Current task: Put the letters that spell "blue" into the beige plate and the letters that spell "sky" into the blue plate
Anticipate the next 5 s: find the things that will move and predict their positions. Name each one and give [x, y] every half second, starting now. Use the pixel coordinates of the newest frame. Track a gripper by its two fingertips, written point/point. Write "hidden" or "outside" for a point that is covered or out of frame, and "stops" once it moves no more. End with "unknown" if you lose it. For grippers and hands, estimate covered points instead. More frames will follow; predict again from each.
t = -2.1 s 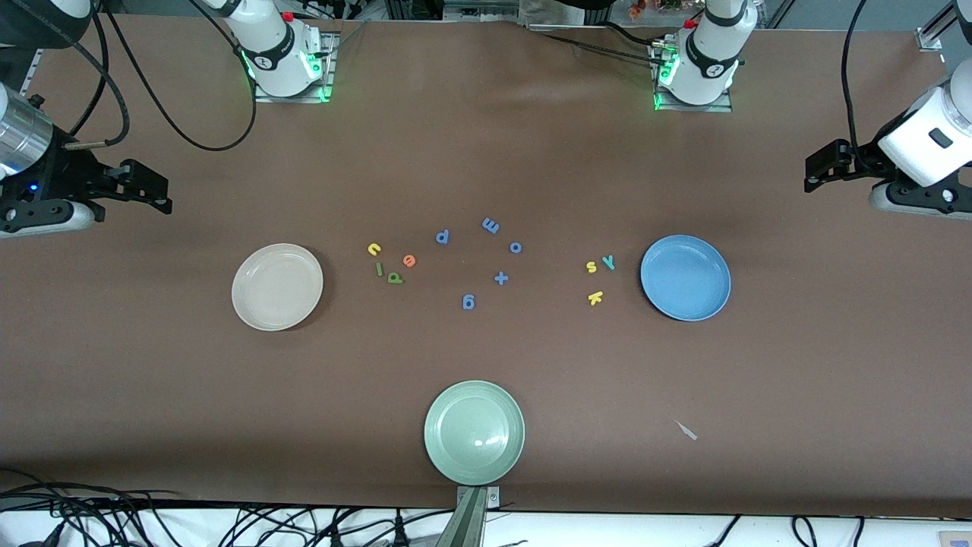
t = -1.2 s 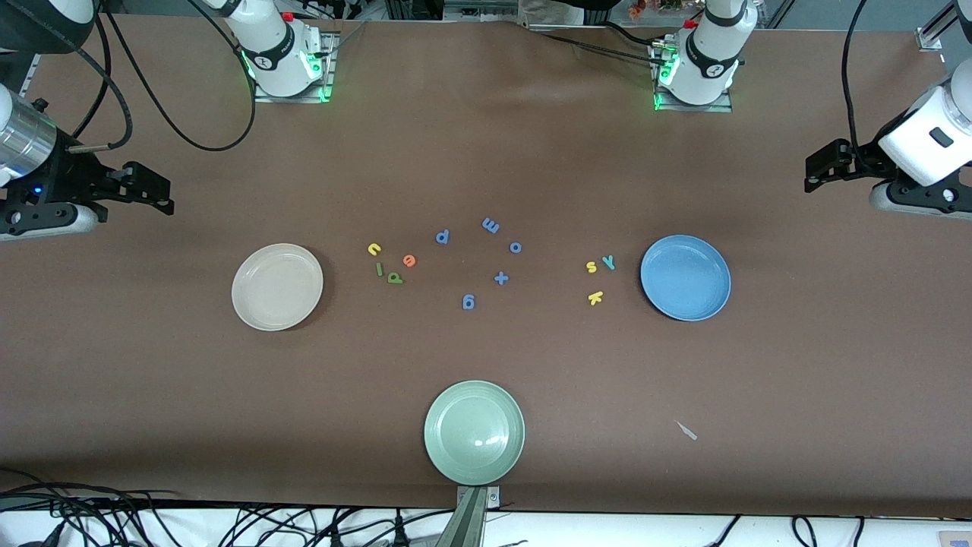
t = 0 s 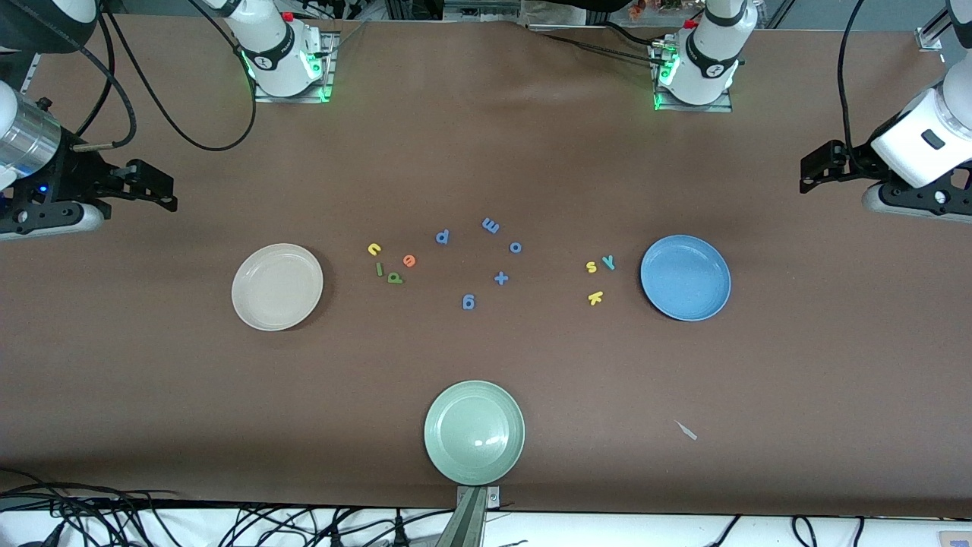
robot's left gripper: [801, 188]/[863, 195] [801, 188]/[862, 195] [801, 188]/[863, 195] [801, 188]/[863, 195] [801, 188]/[863, 195] [801, 188]/[863, 195] [801, 188]/[863, 195] [801, 188]/[863, 195] [790, 188]/[851, 197] [707, 207]/[762, 220] [631, 249]/[679, 254]

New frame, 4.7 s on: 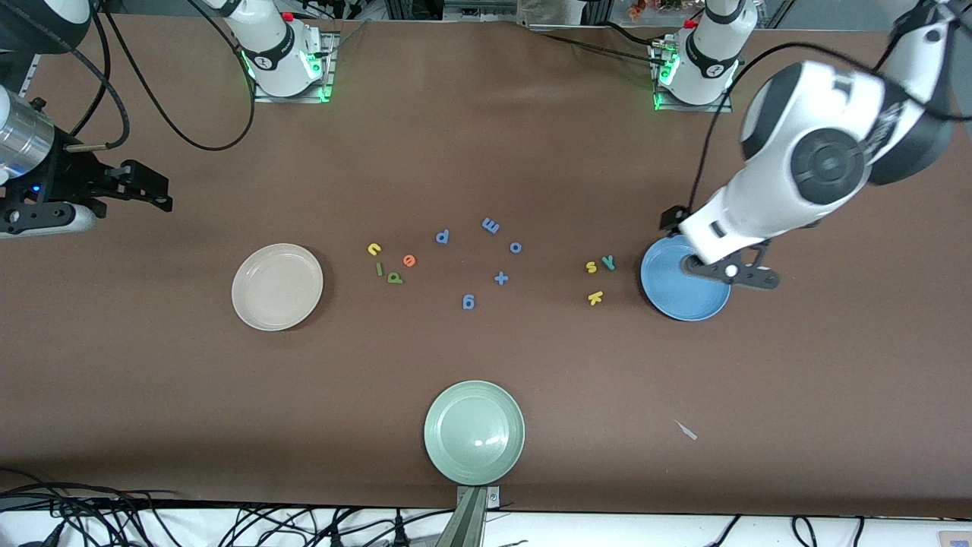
robot's left gripper: [670, 233]/[722, 243] [606, 263]/[652, 268] [576, 278]/[619, 280] [569, 289]/[607, 290] [575, 291]/[604, 292] [587, 294]/[595, 294] [591, 293]/[600, 294] [575, 298]/[608, 301] [579, 305]/[602, 309] [604, 303]/[614, 305] [650, 276]/[661, 277]
robot's right gripper: [109, 212]/[169, 206] [109, 214]/[168, 209] [187, 235]/[242, 224] [294, 256]/[344, 250] [344, 255]/[387, 254] [352, 241]/[391, 240] [357, 243]/[395, 242] [359, 249]/[396, 248] [360, 252]/[390, 251] [366, 250]/[384, 250] [366, 252]/[378, 251]

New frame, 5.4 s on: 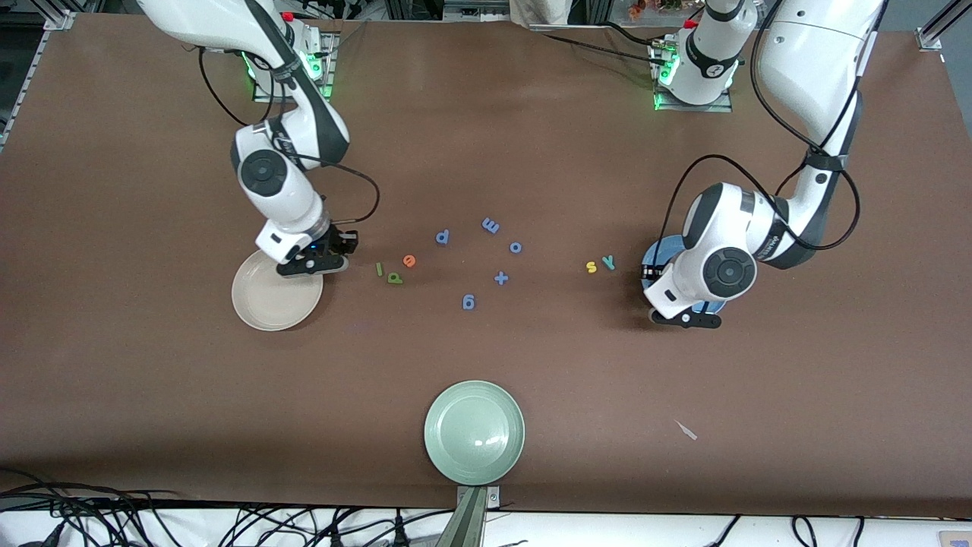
green letter l: [378, 269] [378, 269] [378, 269] hidden hidden hidden hidden hidden hidden hidden [310, 273]
yellow letter s: [591, 267] hidden hidden hidden hidden hidden hidden hidden hidden [674, 277] [674, 277]
robot's left gripper: [645, 272]/[677, 274] [581, 263]/[619, 255] [575, 267]/[601, 260] [573, 267]/[598, 261] [573, 266]/[594, 261] [579, 264]/[587, 262] [611, 256]/[621, 254] [669, 262]/[681, 261] [630, 257]/[668, 253] [592, 260]/[629, 249] [589, 260]/[618, 251]
robot's right gripper: [330, 260]/[343, 258] [275, 274]/[295, 269] [291, 274]/[322, 268] [357, 259]/[387, 256] [362, 262]/[391, 257] [369, 265]/[388, 262] [371, 269]/[375, 269] [308, 273]/[312, 272] [292, 267]/[303, 263] [315, 273]/[342, 267] [380, 270]/[406, 268]

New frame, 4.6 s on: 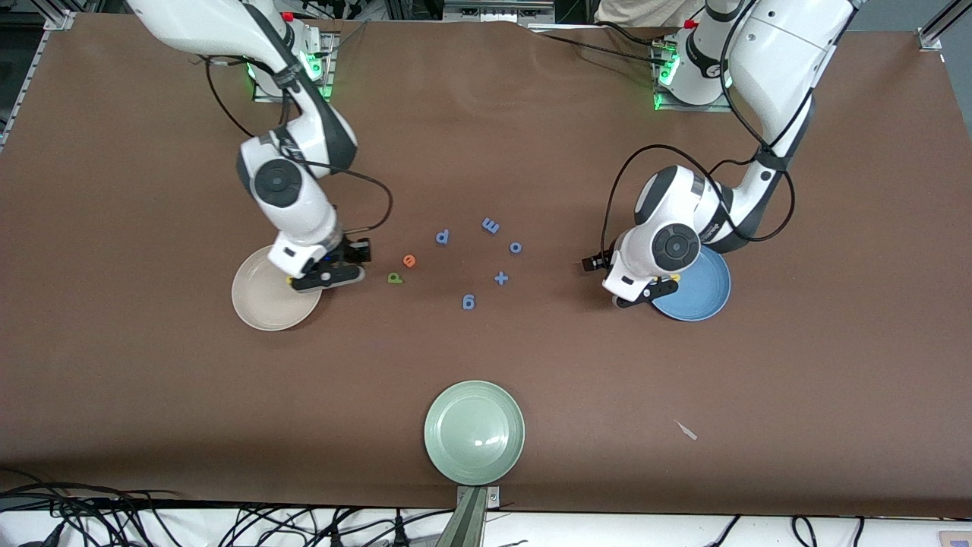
green letter b: [395, 278] hidden hidden hidden hidden hidden hidden hidden hidden [267, 286] [267, 286]
robot's left gripper: [588, 261]/[624, 249] [590, 260]/[618, 251] [598, 258]/[608, 255] [606, 255]/[616, 252] [649, 258]/[661, 256] [704, 265]/[728, 267] [689, 265]/[730, 271] [720, 238]/[771, 246] [775, 211]/[839, 218] [784, 206]/[844, 209] [784, 202]/[843, 204]
robot's right gripper: [332, 272]/[359, 267] [384, 271]/[410, 269] [385, 278]/[411, 275] [383, 279]/[409, 276] [380, 282]/[404, 280] [384, 283]/[398, 282] [338, 285]/[353, 282] [269, 290]/[283, 284] [261, 289]/[290, 279] [337, 267]/[368, 264] [391, 254]/[420, 255]

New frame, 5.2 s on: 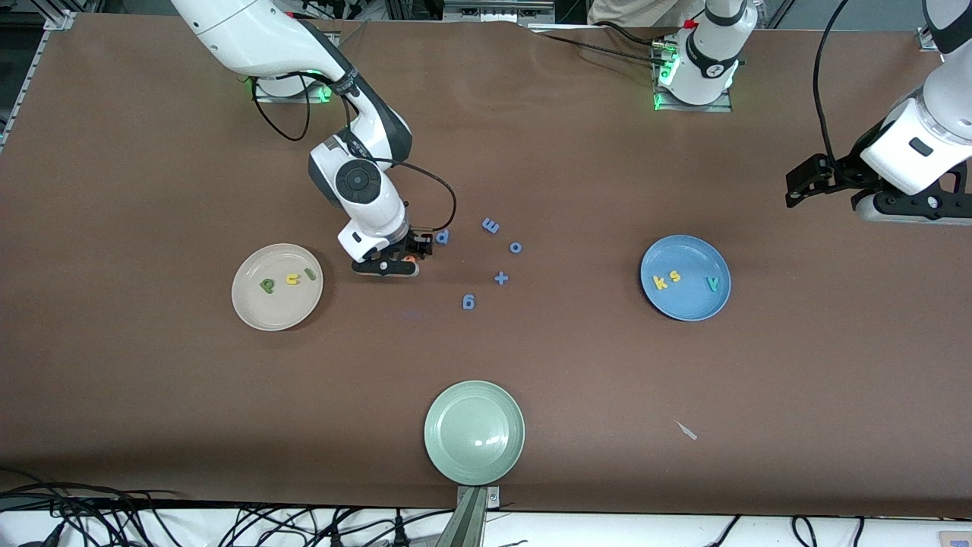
orange letter e: [409, 260] [409, 260] [409, 260] hidden hidden hidden hidden [266, 269] stops
robot's right gripper: [393, 254]/[422, 256] [395, 257]/[423, 258] [399, 260]/[416, 260] [369, 264]/[381, 263] [265, 268]/[278, 265] [248, 266]/[276, 259] [236, 252]/[283, 240] [188, 212]/[245, 200] [156, 192]/[212, 182] [154, 192]/[212, 182] [140, 193]/[200, 183]

